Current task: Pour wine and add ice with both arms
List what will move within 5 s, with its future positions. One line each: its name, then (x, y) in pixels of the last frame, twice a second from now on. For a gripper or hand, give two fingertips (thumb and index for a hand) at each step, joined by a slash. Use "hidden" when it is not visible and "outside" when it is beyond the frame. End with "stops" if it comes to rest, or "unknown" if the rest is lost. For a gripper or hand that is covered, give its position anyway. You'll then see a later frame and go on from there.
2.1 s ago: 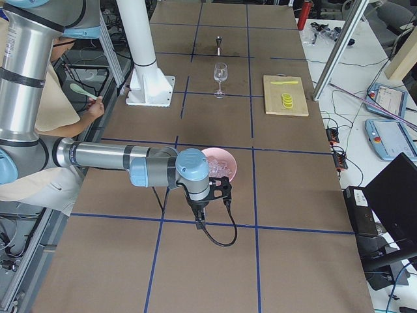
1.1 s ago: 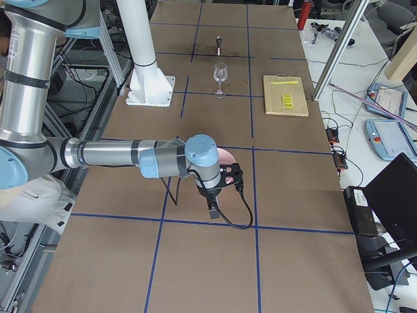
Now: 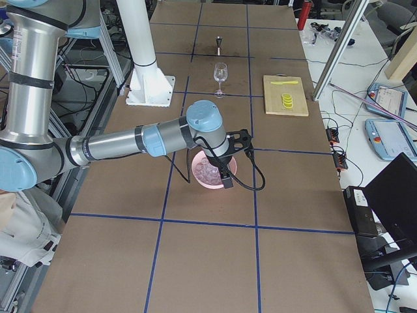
hand on the right: outside (65, 226)/(61, 235) (56, 221)/(54, 229) (47, 215)/(45, 223) (42, 211)/(40, 219) outside outside outside outside outside outside
robot's left gripper: outside (254, 1)/(248, 7) (243, 17)/(238, 23) (231, 28)/(228, 34) (224, 33)/(221, 39) (220, 38)/(217, 45) (220, 44)/(218, 50) (220, 47)/(219, 51) stops

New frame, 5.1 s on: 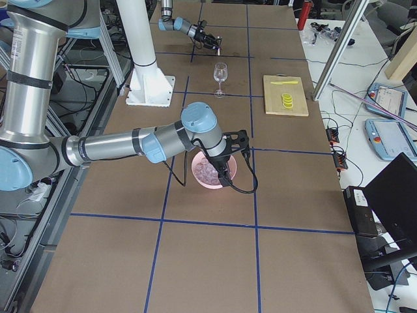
steel jigger: (218, 46) (218, 46) (218, 46) (218, 46) (218, 46) (219, 46) (219, 45) (221, 42) (223, 39) (225, 37) (228, 38)
robot's left gripper: (219, 48)/(218, 51) (219, 48)/(217, 51) (219, 48)/(217, 51) (219, 48)/(217, 51) (219, 48)/(218, 51) (220, 48)/(219, 51) (221, 48)/(220, 50) (222, 48)/(221, 49) (224, 45)/(223, 47) (228, 39)/(227, 41) (231, 40)/(230, 42)

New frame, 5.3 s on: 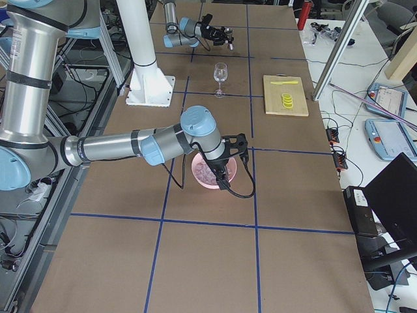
steel jigger: (230, 39) (227, 47) (224, 54) (223, 56) (224, 55) (225, 54) (226, 53) (226, 53) (226, 53) (226, 49) (227, 44)
robot's left gripper: (233, 42)/(232, 44) (232, 49)/(231, 52) (228, 58)/(227, 61) (228, 60)/(226, 63) (229, 58)/(227, 61) (230, 56)/(228, 60) (230, 54)/(229, 58) (230, 54)/(229, 57) (230, 53)/(229, 56) (231, 50)/(230, 53) (231, 44)/(231, 47)
robot's right gripper: (225, 164)/(228, 186) (224, 165)/(226, 187) (223, 166)/(225, 188) (222, 167)/(223, 189) (221, 167)/(222, 190) (220, 168)/(221, 190) (219, 168)/(220, 190) stops

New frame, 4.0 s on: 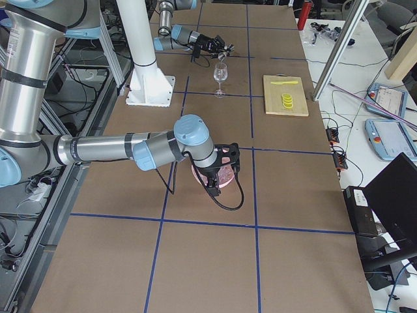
steel jigger: (226, 53) (226, 49) (227, 45) (226, 41) (225, 37) (222, 31) (220, 27) (221, 31) (223, 35) (223, 37) (223, 39)
robot's left gripper: (230, 53)/(229, 56) (231, 50)/(230, 53) (231, 44)/(230, 48) (230, 43)/(229, 47) (229, 39)/(227, 42) (226, 31)/(225, 34) (223, 30)/(221, 32) (223, 33)/(221, 34) (225, 38)/(224, 40) (226, 40)/(225, 42) (224, 43)/(223, 45)

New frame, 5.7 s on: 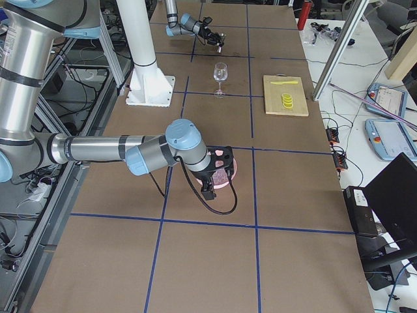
robot's left gripper: (223, 47)/(222, 48) (223, 47)/(222, 49) (222, 48)/(221, 49) (222, 49)/(221, 50) (221, 49)/(220, 50) (221, 48)/(220, 50) (222, 47)/(219, 50) (223, 40)/(219, 46) (224, 34)/(220, 41) (225, 27)/(221, 34) (235, 21)/(230, 29)

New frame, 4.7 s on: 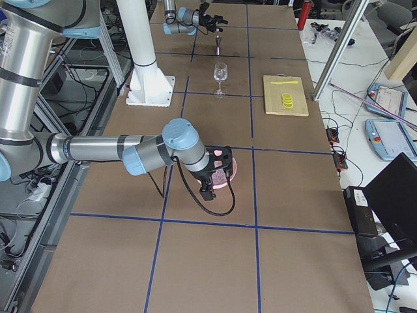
robot's left gripper: (227, 26)/(222, 33) (239, 18)/(234, 27) (256, 8)/(251, 19) outside/(257, 5) outside outside outside stops
robot's right gripper: (213, 173)/(213, 196) (214, 173)/(215, 196) (214, 174)/(214, 197) (214, 176)/(214, 199) (213, 177)/(213, 200) (213, 174)/(213, 197) (217, 150)/(220, 171) (220, 137)/(222, 155) (213, 155)/(215, 169) (214, 160)/(215, 172) (216, 162)/(216, 172)

